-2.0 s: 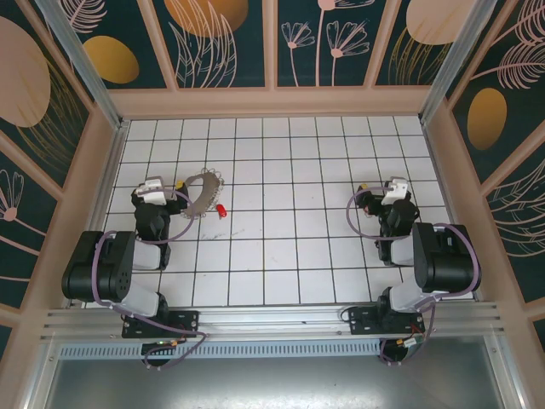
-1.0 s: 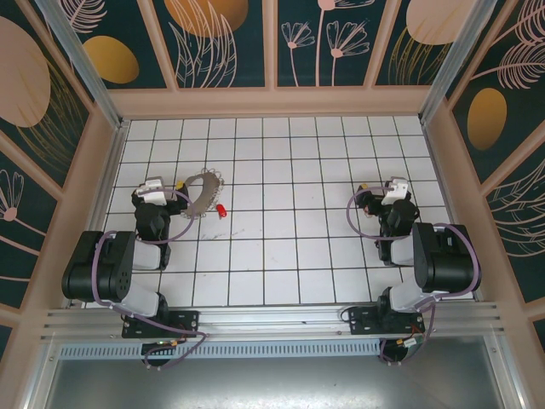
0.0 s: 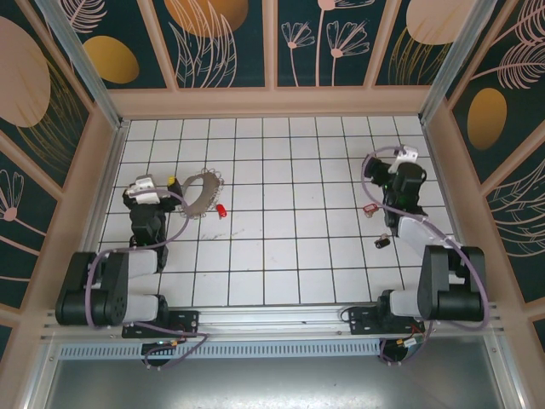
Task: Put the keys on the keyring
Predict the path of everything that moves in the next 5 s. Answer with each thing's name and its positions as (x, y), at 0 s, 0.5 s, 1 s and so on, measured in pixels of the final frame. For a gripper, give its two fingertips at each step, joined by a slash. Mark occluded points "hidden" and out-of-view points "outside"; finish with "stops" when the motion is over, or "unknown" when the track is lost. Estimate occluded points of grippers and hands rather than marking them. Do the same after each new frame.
metal plate with keyrings: (200, 193) (200, 193) (200, 193) (204, 195) (221, 206) (231, 216) (231, 216) (232, 216) (235, 211) (236, 208) (237, 197)
key with solid red tag: (220, 210) (220, 210) (220, 210) (222, 213) (232, 226) (240, 243) (240, 243) (241, 244) (241, 241) (241, 236) (246, 222)
robot's left gripper: (138, 185)/(169, 178) (151, 163)/(175, 152) (191, 181)/(210, 173) (201, 188)/(217, 180) (229, 205)/(242, 200) (218, 199)/(235, 192) (204, 210)/(220, 203) (212, 213)/(225, 208) (214, 213)/(226, 208) (210, 208)/(225, 201) (209, 198)/(227, 189)
robot's right gripper: (371, 157)/(395, 163) (331, 168)/(348, 175) (307, 174)/(322, 180) (297, 179)/(312, 185) (290, 185)/(302, 189) (264, 204)/(274, 209) (251, 210)/(261, 216) (247, 208)/(255, 215) (249, 204)/(253, 207) (254, 200)/(254, 201) (257, 194)/(258, 194)

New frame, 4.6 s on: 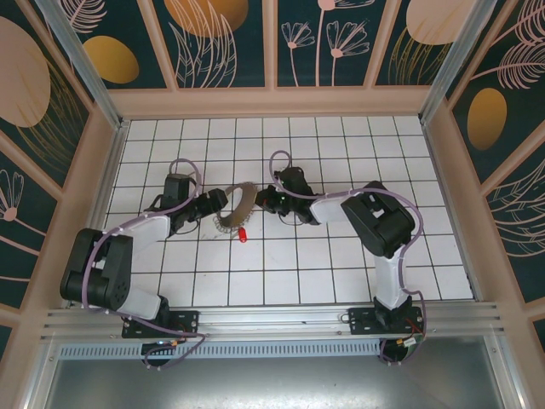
metal plate with keyrings: (236, 207) (237, 195) (239, 183) (250, 163) (255, 158) (258, 159) (258, 159) (257, 162) (254, 168) stops
key with solid red tag: (241, 234) (247, 219) (253, 203) (259, 187) (258, 184) (255, 187) (258, 194) (261, 189) (266, 182) (259, 185) (255, 188)
robot's left gripper: (207, 206)/(224, 198) (213, 197)/(229, 189) (229, 176)/(230, 175) (235, 147)/(235, 148) (239, 144)/(239, 145) (249, 146)/(249, 147) (250, 145)/(250, 146) (249, 150)/(249, 150) (247, 155)/(248, 155) stops
robot's right gripper: (255, 200)/(256, 200) (258, 193)/(258, 193) (263, 189)/(266, 191) (305, 159)/(317, 158) (284, 195)/(289, 189) (276, 193)/(280, 187) (268, 187)/(272, 182) stops

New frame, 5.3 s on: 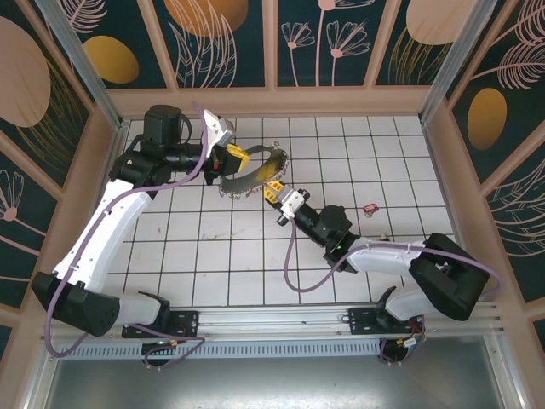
metal plate with keyrings: (253, 170) (254, 170) (253, 170) (252, 171) (255, 186) (258, 201) (270, 212) (275, 218) (273, 219) stops
key with solid red tag: (261, 184) (255, 188) (250, 193) (255, 195) (264, 211) (272, 226) (275, 234) (272, 237) (272, 239) (280, 243) (282, 239)
robot's left gripper: (248, 158)/(248, 158) (248, 158)/(248, 159) (247, 158)/(248, 158) (246, 157)/(247, 158) (252, 165)/(253, 165) (252, 177)/(256, 178) (240, 187)/(251, 188) (245, 186)/(251, 192) (256, 197)/(258, 209) (267, 209)/(268, 219) (269, 211)/(270, 220)
robot's right gripper: (266, 186)/(268, 183) (264, 186)/(268, 182) (266, 184)/(266, 184) (267, 186)/(267, 185) (278, 194)/(278, 194) (280, 205)/(280, 204) (282, 210)/(282, 210) (278, 213)/(278, 213) stops

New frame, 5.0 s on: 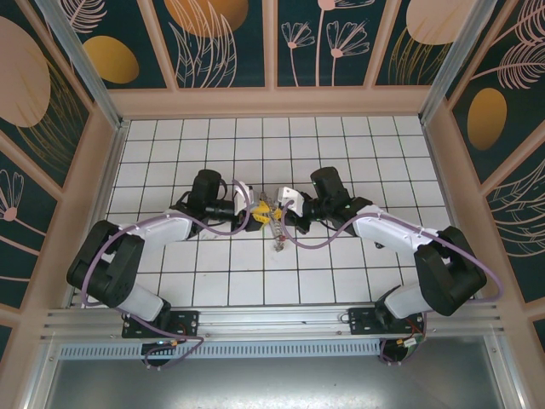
robot's left gripper: (269, 211)/(270, 220) (270, 213)/(270, 218) (271, 215)/(271, 219) (271, 217)/(271, 218) (271, 217)/(271, 218) (266, 214)/(266, 215) stops
robot's right gripper: (275, 216)/(275, 216) (274, 216)/(274, 215) (274, 216)/(274, 216) (274, 217)/(274, 217) (274, 216)/(274, 216) (281, 220)/(283, 212) (294, 210)/(298, 203) (347, 172)/(352, 173) (371, 204)/(377, 208) (369, 207)/(374, 211) (366, 208)/(370, 210)

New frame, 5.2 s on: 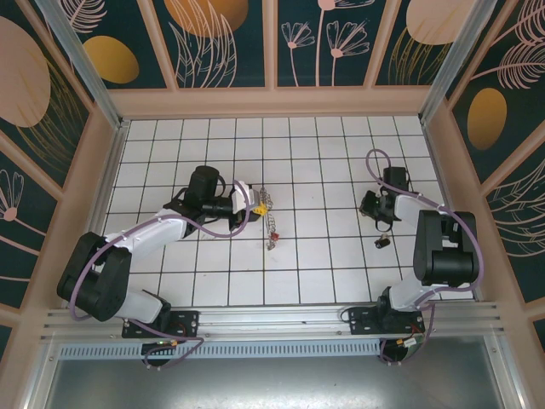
key with red-framed tag: (370, 210) hidden hidden hidden hidden hidden hidden (333, 199) (309, 211) (286, 215) (276, 213)
robot's right gripper: (364, 208)/(367, 210) (361, 207)/(364, 208) (362, 207)/(364, 208) (362, 207)/(363, 207) (361, 206)/(363, 208) (359, 206)/(362, 207) (361, 207)/(361, 207) (335, 193)/(335, 193) (310, 207)/(310, 207) (286, 211)/(286, 211) (276, 209)/(276, 209)

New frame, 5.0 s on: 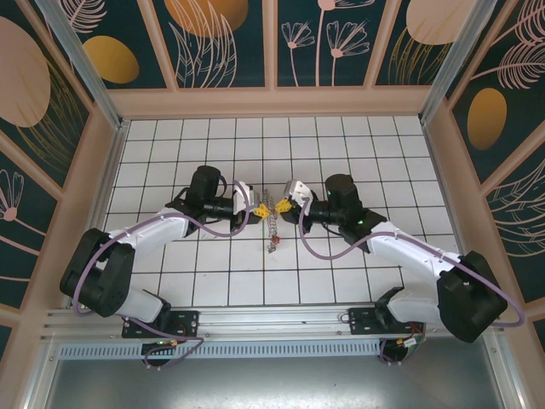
robot's right gripper: (276, 209)/(276, 208) (273, 209)/(273, 209) (275, 210)/(275, 210) (269, 212)/(270, 212) (271, 207)/(271, 207) (273, 206)/(274, 206) (275, 207)/(275, 207) (277, 206)/(281, 200) (285, 208)/(290, 201) (275, 215)/(280, 207) (276, 213)/(277, 210)

